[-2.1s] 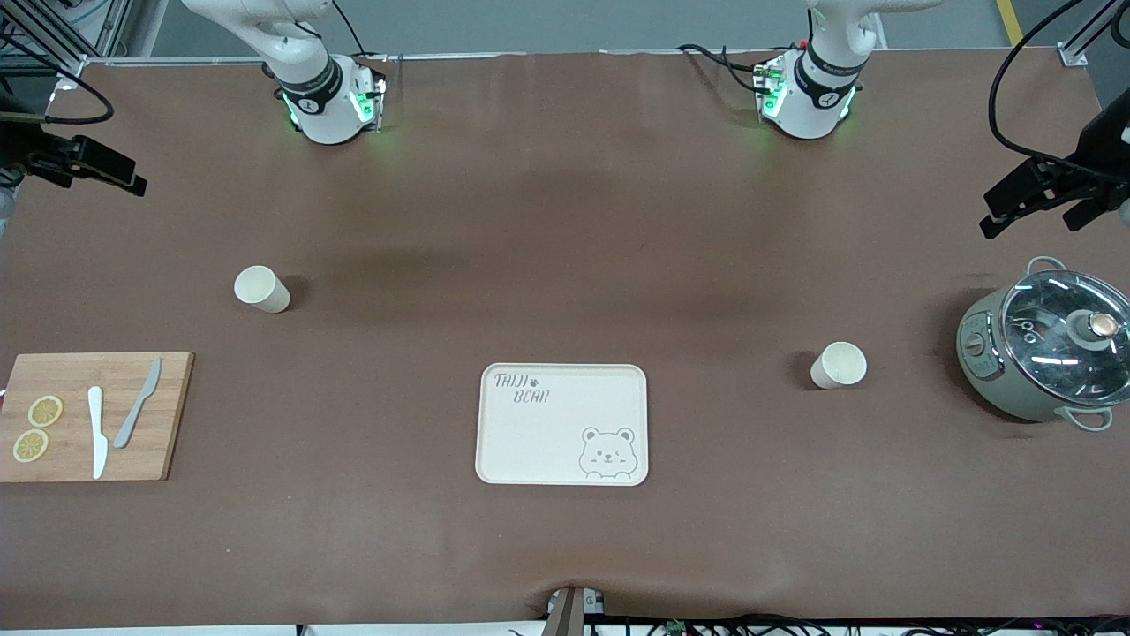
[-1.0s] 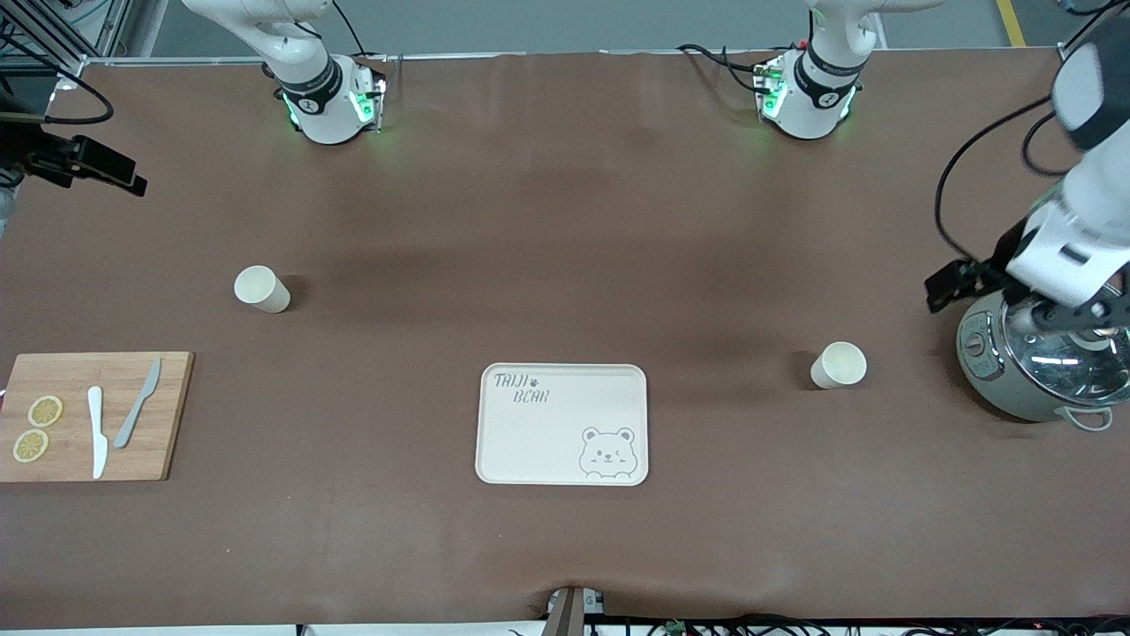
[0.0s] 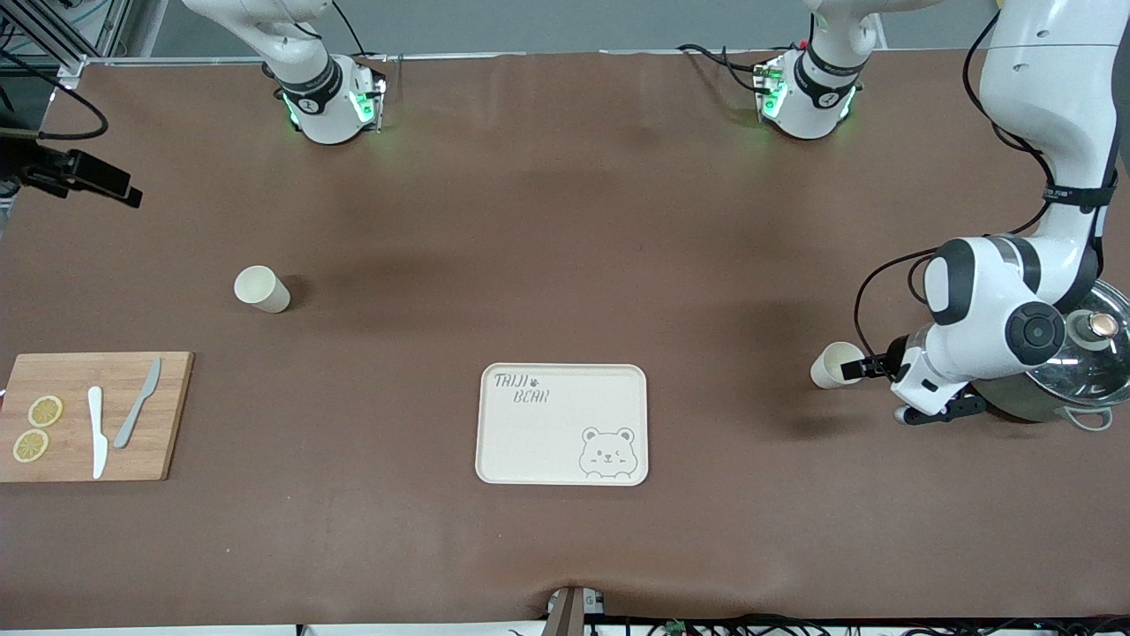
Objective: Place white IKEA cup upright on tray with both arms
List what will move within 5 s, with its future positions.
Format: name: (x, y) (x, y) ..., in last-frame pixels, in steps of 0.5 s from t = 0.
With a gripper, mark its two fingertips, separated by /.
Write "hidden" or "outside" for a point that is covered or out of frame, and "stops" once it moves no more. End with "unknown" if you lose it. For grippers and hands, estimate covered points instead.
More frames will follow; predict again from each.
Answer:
white cup: (839, 366) (839, 366) (828, 372) (800, 385) (746, 386) (681, 381) (631, 380) (619, 390) stops
robot's left gripper: (846, 373)/(890, 365) (844, 368)/(862, 365) (842, 370)/(844, 370) (819, 391)/(821, 391) (773, 388)/(775, 388) (688, 379)/(690, 378) (638, 375)/(640, 375) (629, 389)/(631, 389) (616, 398)/(639, 391) (643, 408)/(692, 389) (781, 367)/(840, 353)
robot's right gripper: (72, 191)/(139, 199) (62, 210)/(129, 219) (80, 235)/(142, 246) (96, 263)/(151, 275) (127, 271)/(177, 284) (172, 273)/(217, 284) (185, 274)/(229, 279) (204, 272)/(247, 277) (213, 277)/(255, 282) (236, 279)/(255, 281) (245, 281)/(247, 281)

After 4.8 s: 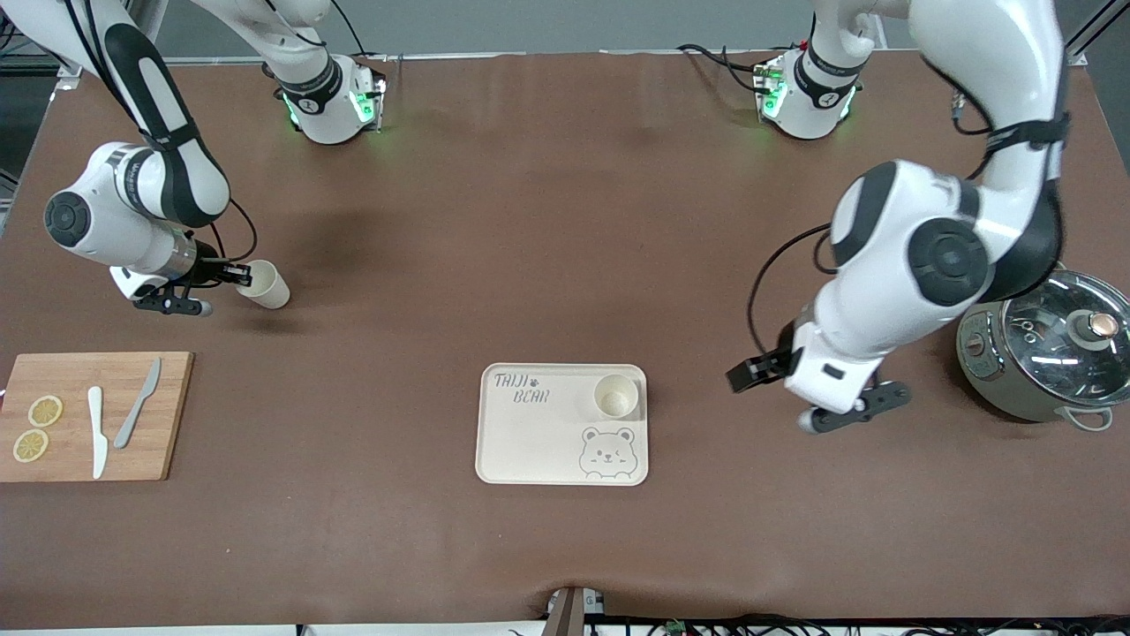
white cup: (263, 284) (269, 291) (305, 309) (369, 337) (435, 346) (465, 360) (493, 374) (506, 384) stops
robot's left gripper: (738, 385)/(792, 367) (854, 316)/(920, 307) (906, 240)/(981, 235) (938, 223)/(1014, 224) (932, 225)/(1007, 226) (936, 224)/(1012, 223) (936, 228)/(1011, 225) (932, 233)/(1006, 230) (932, 231)/(1006, 228) (939, 228)/(1014, 224) (941, 223)/(1016, 219)
robot's right gripper: (245, 281)/(247, 281) (239, 288)/(241, 288) (283, 306)/(285, 306) (349, 334)/(351, 334) (420, 341)/(422, 342) (473, 353)/(474, 354) (492, 366)/(493, 366) (491, 376)/(494, 377) (474, 373)/(506, 385) (450, 350)/(499, 367) (345, 334)/(398, 358)

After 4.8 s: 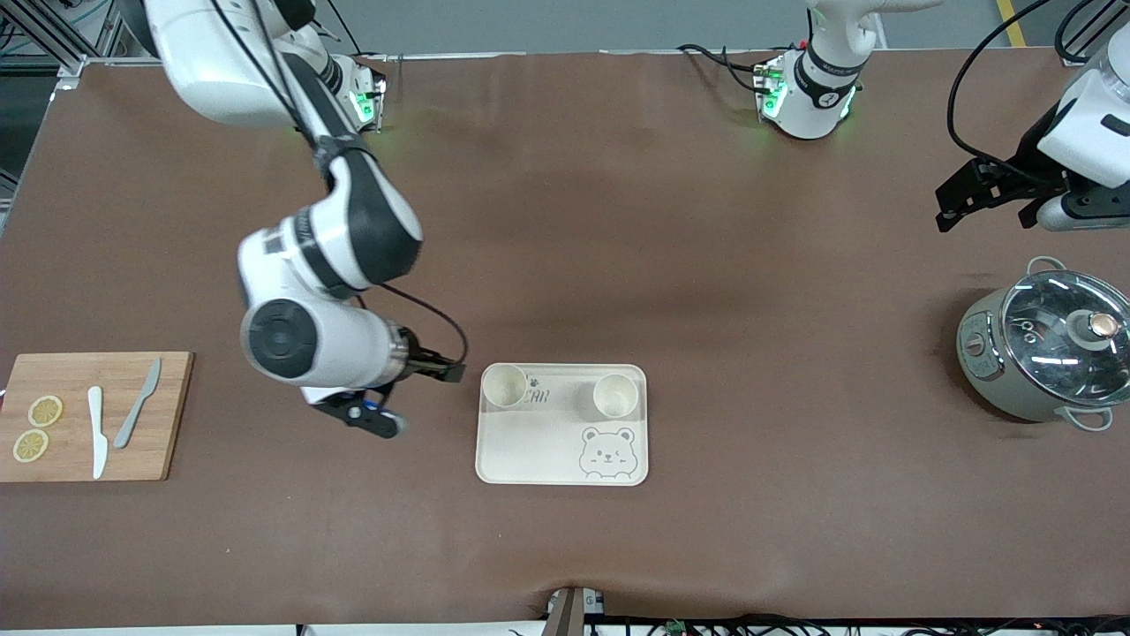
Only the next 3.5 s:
robot's left gripper: (942, 226)/(1018, 223) (939, 219)/(1014, 215) (935, 213)/(1010, 210) (933, 210)/(1009, 208) (941, 209)/(1017, 206) stops
robot's right gripper: (402, 347)/(453, 366) (301, 316)/(355, 341) (231, 277)/(293, 292) (138, 231)/(201, 239) (100, 215)/(166, 213) (64, 213)/(137, 212) (53, 213)/(127, 212) (54, 212)/(128, 212)

